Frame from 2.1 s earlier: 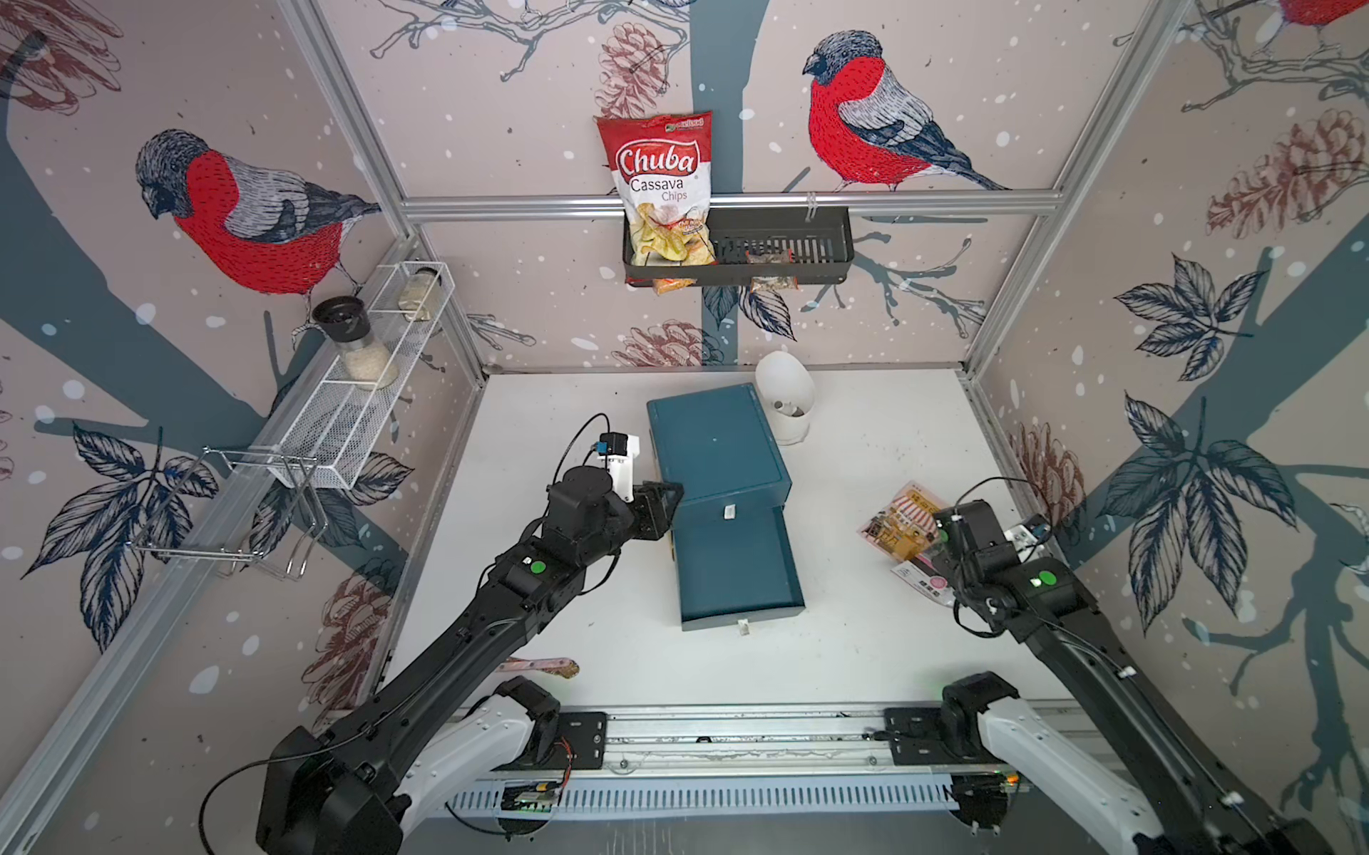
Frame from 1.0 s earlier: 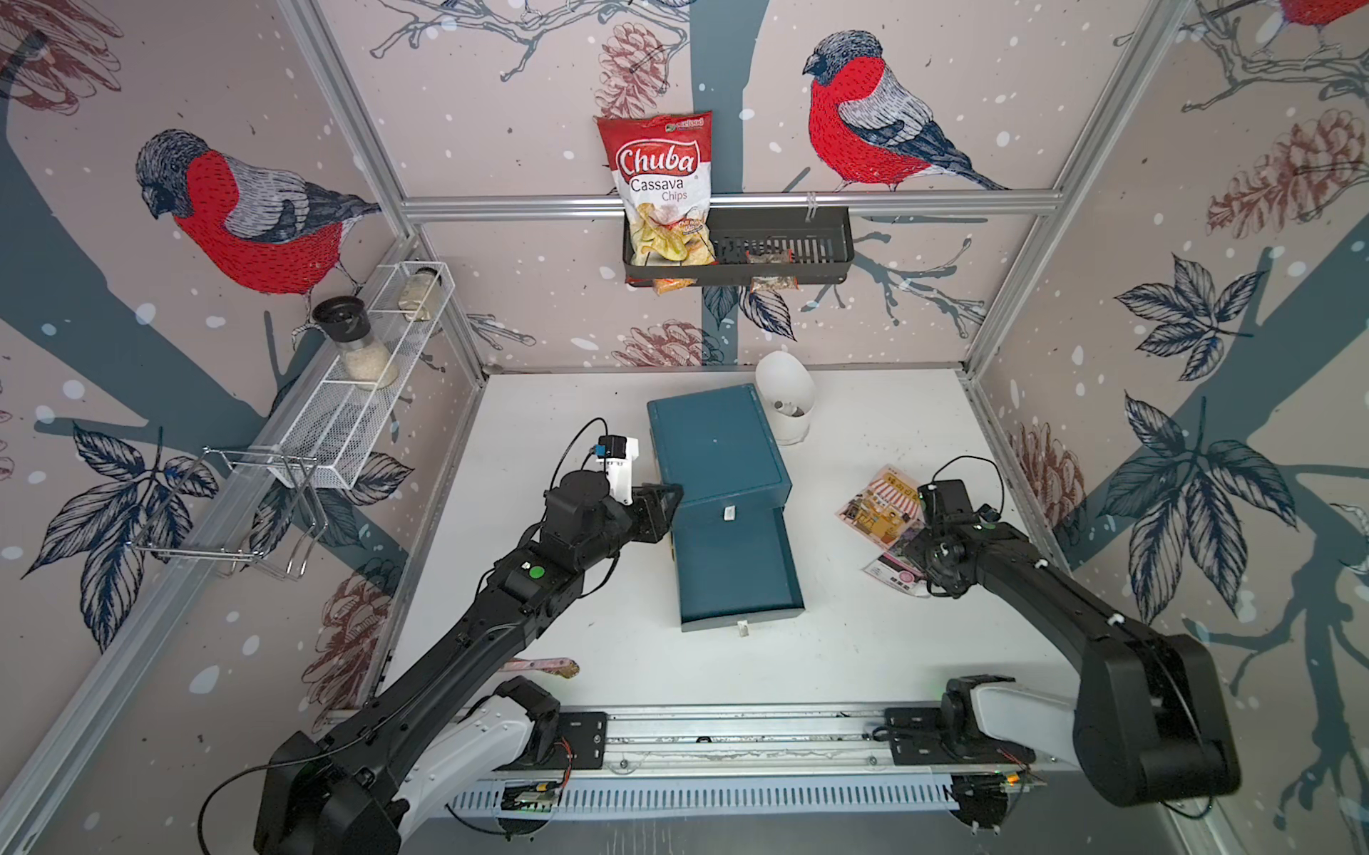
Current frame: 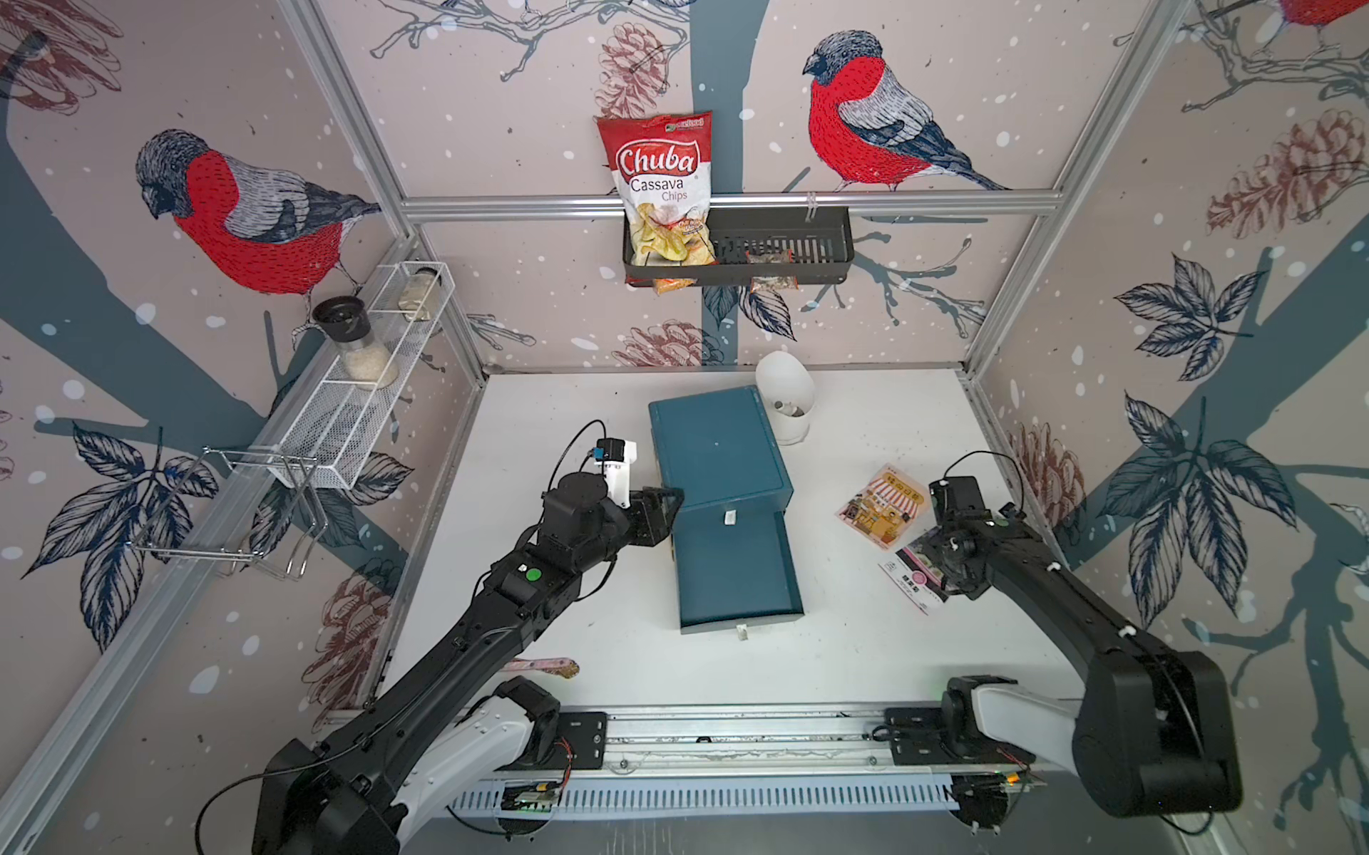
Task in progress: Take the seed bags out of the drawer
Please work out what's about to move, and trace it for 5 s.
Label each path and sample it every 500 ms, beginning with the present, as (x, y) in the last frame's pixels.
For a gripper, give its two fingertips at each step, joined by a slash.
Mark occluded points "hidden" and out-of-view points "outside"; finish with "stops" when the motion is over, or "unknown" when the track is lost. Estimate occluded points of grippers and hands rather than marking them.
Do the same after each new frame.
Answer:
first teal drawer: (736, 569) (738, 565) (738, 564) (729, 564) (714, 552) (714, 514) (714, 493) stops
robot's left gripper: (659, 495)/(682, 495) (644, 493)/(679, 491) (639, 466)/(667, 458) (656, 459)/(673, 454) (652, 452)/(665, 450) (657, 454)/(669, 452) (656, 468)/(671, 466) (654, 479)/(672, 477) (654, 484)/(672, 480) (655, 490)/(669, 484) (653, 496)/(670, 486)
robot's right gripper: (945, 554)/(972, 578) (853, 523)/(887, 538) (724, 643)/(765, 631) (722, 637)/(757, 632) (709, 625)/(740, 621) (710, 580)/(738, 578) (707, 552)/(736, 550) (719, 538)/(749, 538) (745, 559)/(757, 560) (757, 578)/(758, 578) (739, 578)/(749, 582)

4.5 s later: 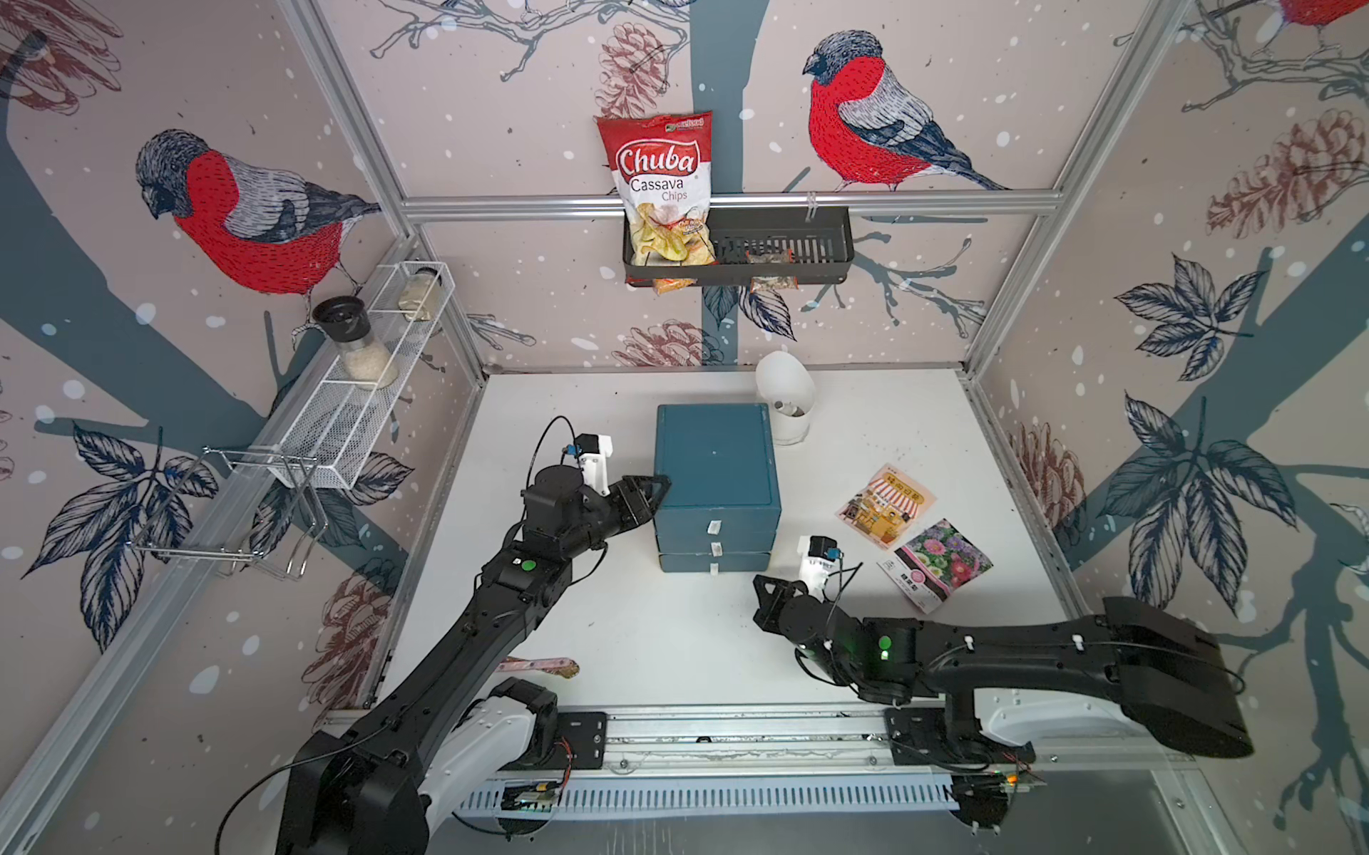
robot's right gripper: (756, 579)/(757, 579) (739, 576)/(750, 580) (758, 550)/(770, 556) (744, 559)/(759, 565) (726, 568)/(743, 578) (722, 567)/(735, 577) (721, 566)/(730, 575) (719, 563)/(726, 572) (715, 562)/(722, 570) stops

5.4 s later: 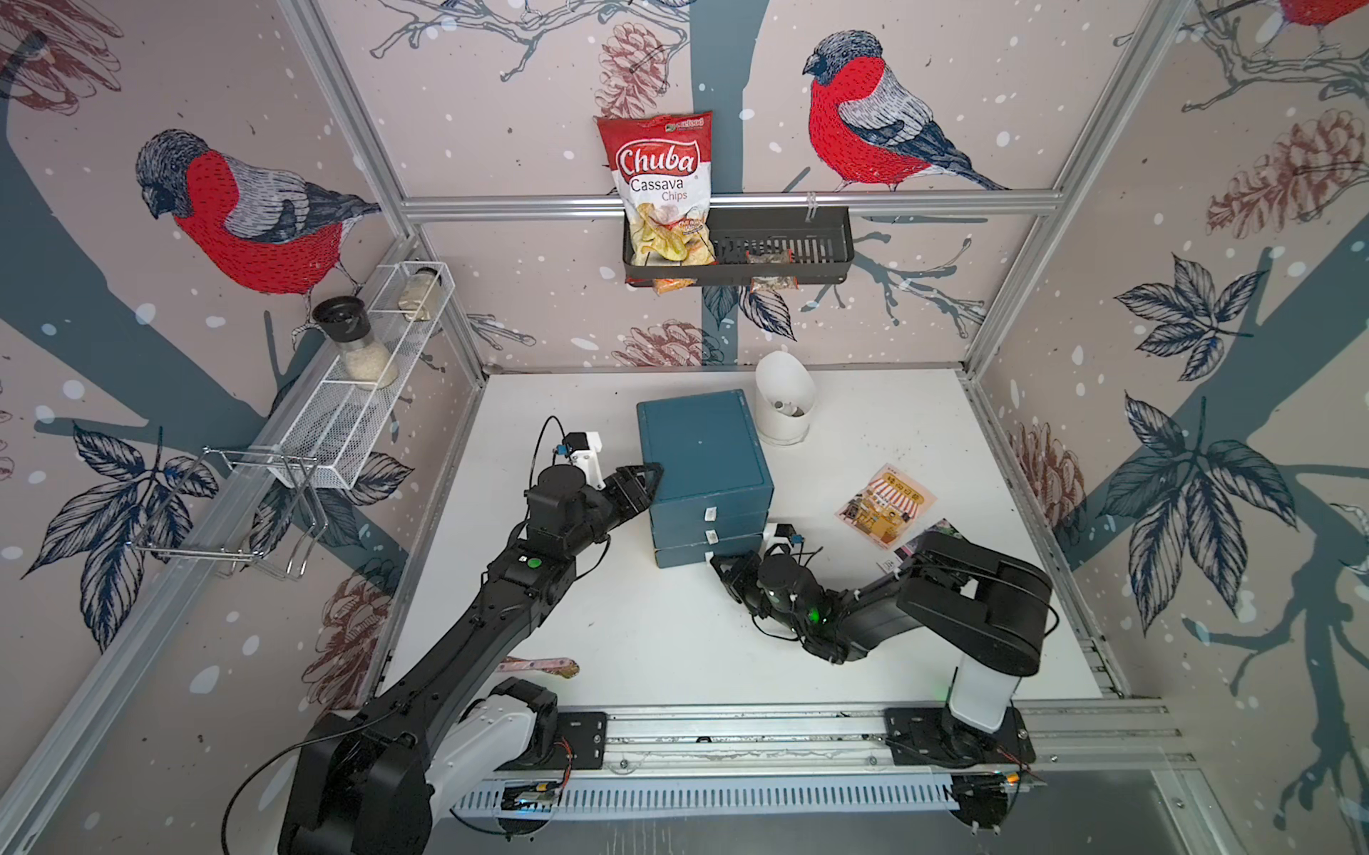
second teal drawer: (706, 507) (716, 541) (725, 574) (731, 595) stops
robot's right gripper: (711, 561)/(712, 561) (725, 583)/(725, 584) (745, 627)/(746, 628) (743, 634)/(770, 640) (792, 543)/(811, 550) (769, 515)/(777, 517) (743, 533)/(767, 534) (723, 569)/(773, 568) (728, 580)/(768, 577) (739, 576)/(772, 576) (744, 585)/(773, 585)

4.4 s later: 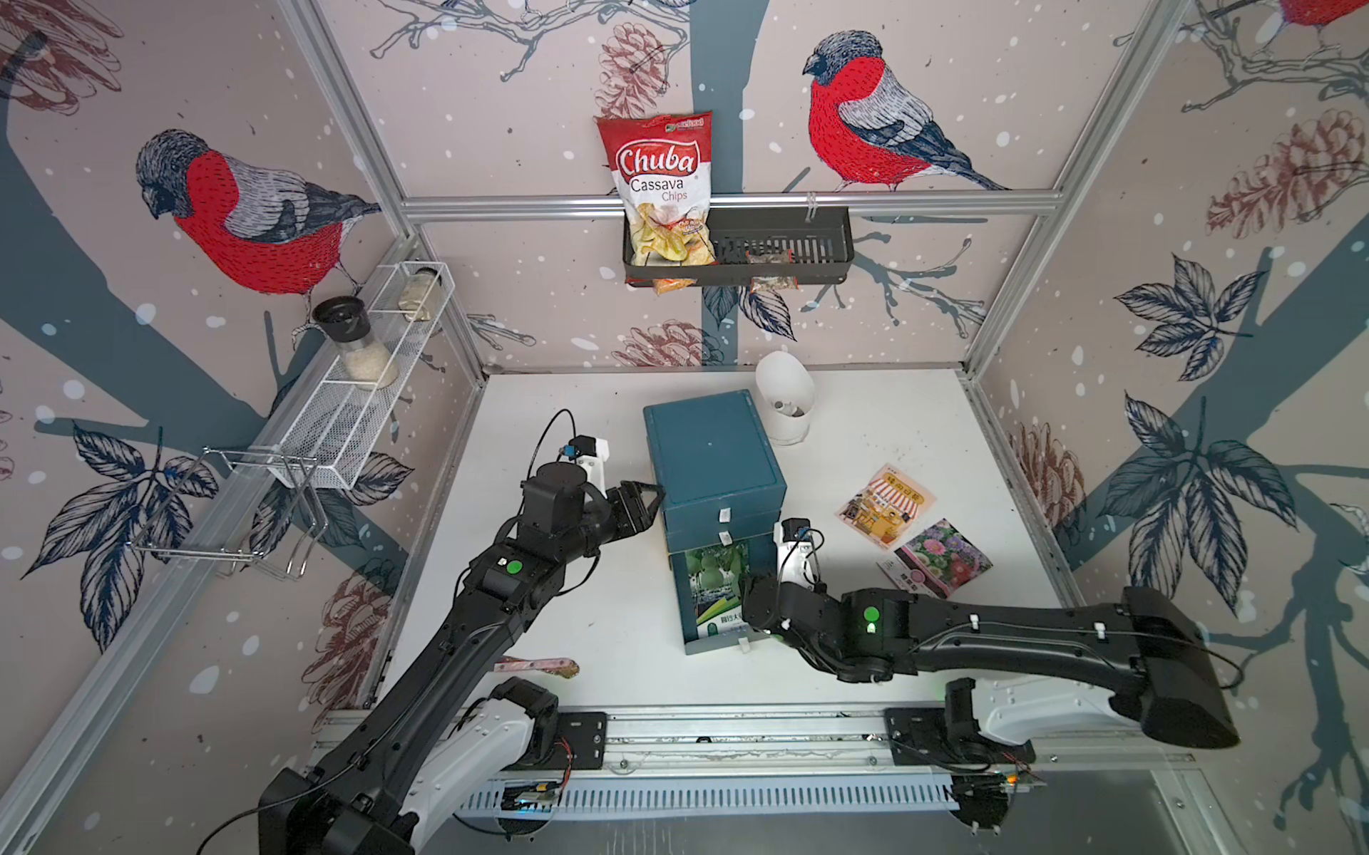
green seed bag: (723, 590) (723, 590) (723, 590) (723, 590) (718, 592) (711, 594) (709, 594) (711, 593) (718, 594) (734, 594) (789, 579)
robot's right gripper: (740, 579)/(774, 578) (743, 585)/(773, 584) (728, 583)/(759, 581) (719, 590)/(754, 589) (719, 590)/(750, 592) (705, 581)/(742, 583) (713, 586)/(742, 588) (722, 586)/(723, 586) (722, 581)/(723, 581) (734, 579)/(736, 579) (800, 570)/(802, 570)

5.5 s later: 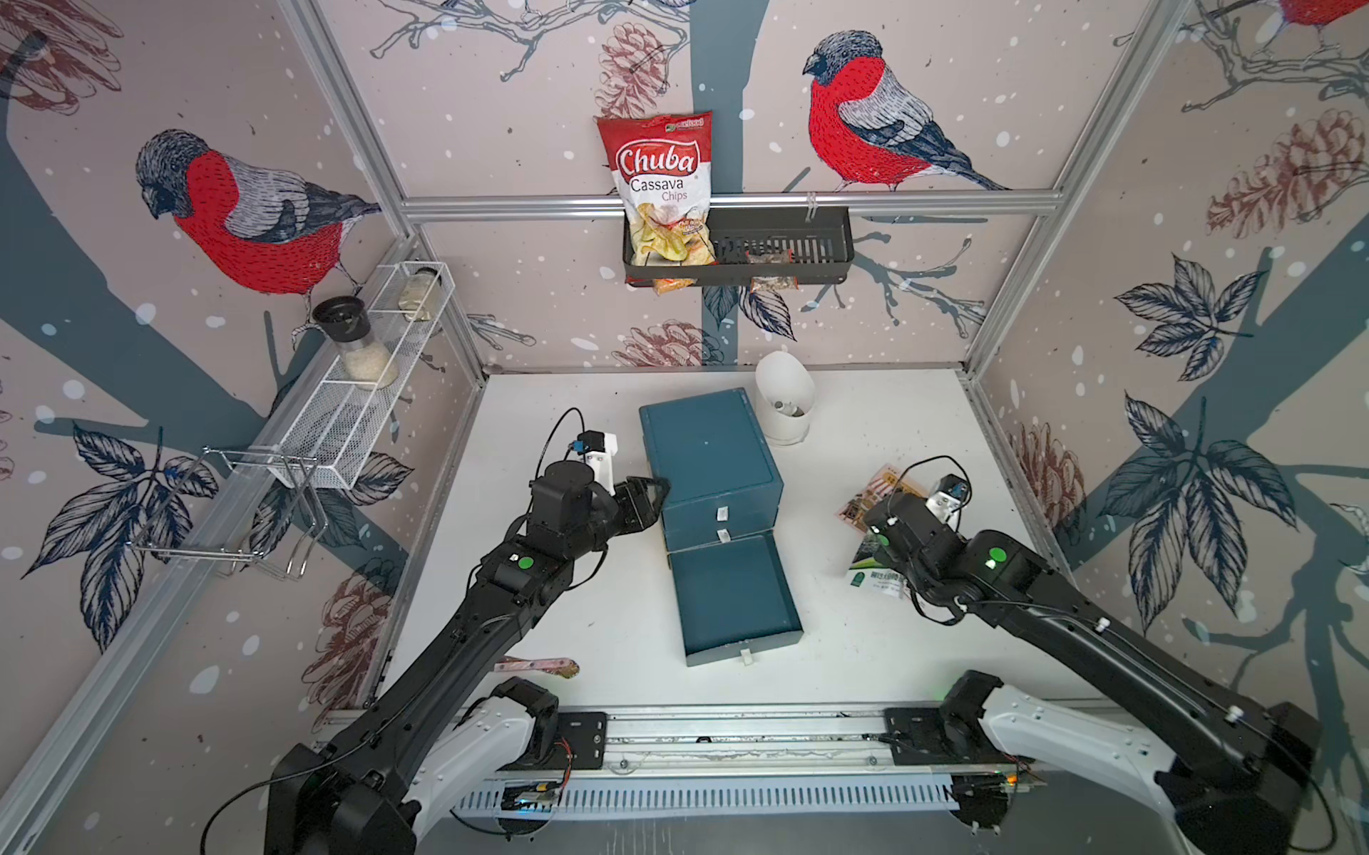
second teal drawer: (734, 598) (734, 598) (734, 598) (734, 598) (734, 598) (734, 598) (734, 598) (734, 598) (734, 598) (730, 590) (723, 571)
green seed bag: (883, 554) (857, 559) (842, 570) (851, 571) (863, 553) stops
robot's right gripper: (902, 539)/(904, 540) (877, 554)/(879, 554) (852, 566)/(854, 567) (868, 566)/(869, 567) (885, 559)/(886, 560) (880, 545)/(900, 559) (837, 539)/(870, 552) (768, 656)/(802, 649) (740, 656)/(774, 649) (730, 641)/(765, 636) (710, 618)/(743, 613)

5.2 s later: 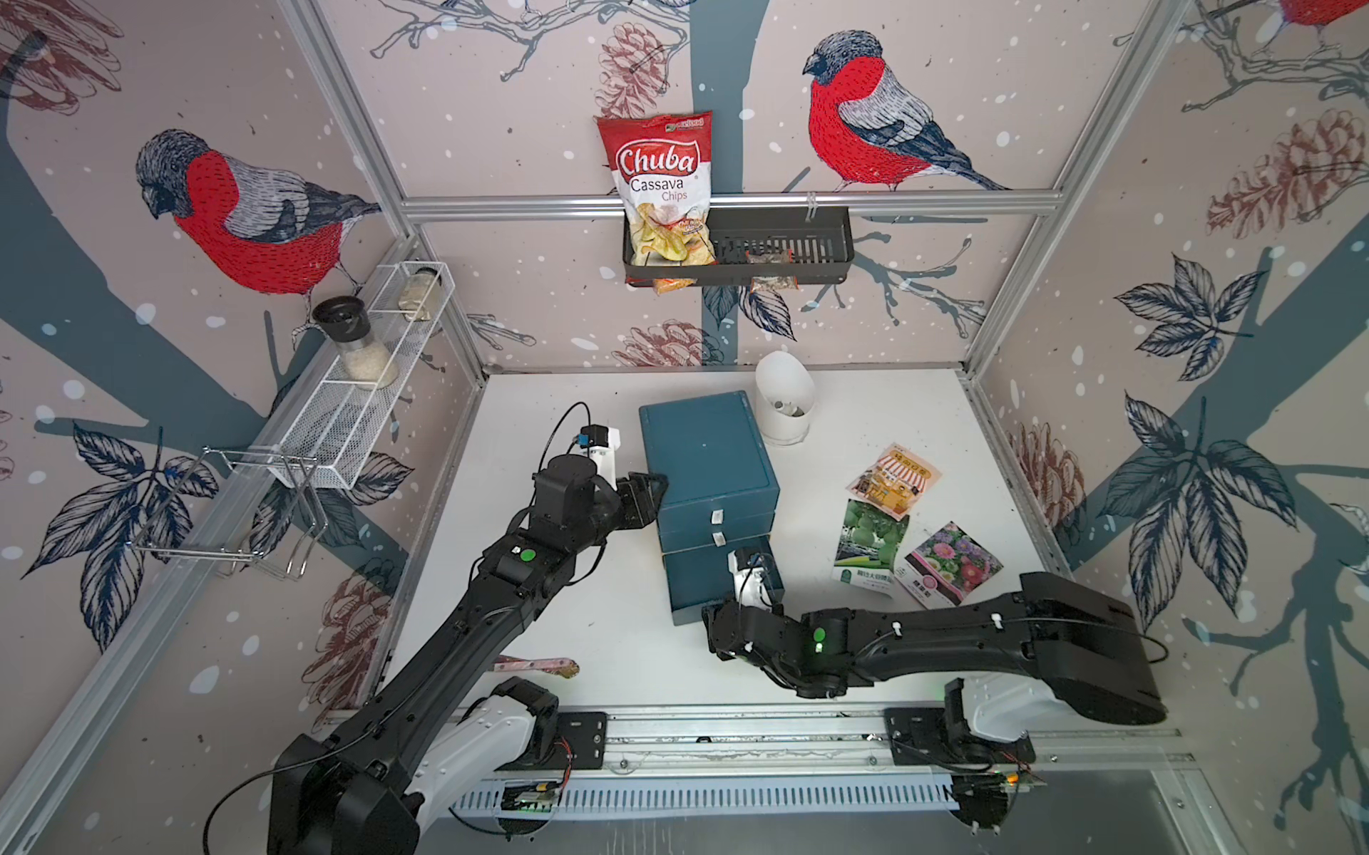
second teal drawer: (721, 562) (714, 542) (708, 528) (704, 519) stops
robot's right gripper: (703, 612)/(735, 607) (684, 600)/(714, 590) (667, 585)/(697, 572) (660, 574)/(691, 559) (654, 567)/(685, 551) (668, 562)/(705, 546) (758, 503)/(796, 504) (777, 503)/(803, 505) (749, 592)/(758, 592) (734, 562)/(740, 563) (727, 556)/(737, 557)

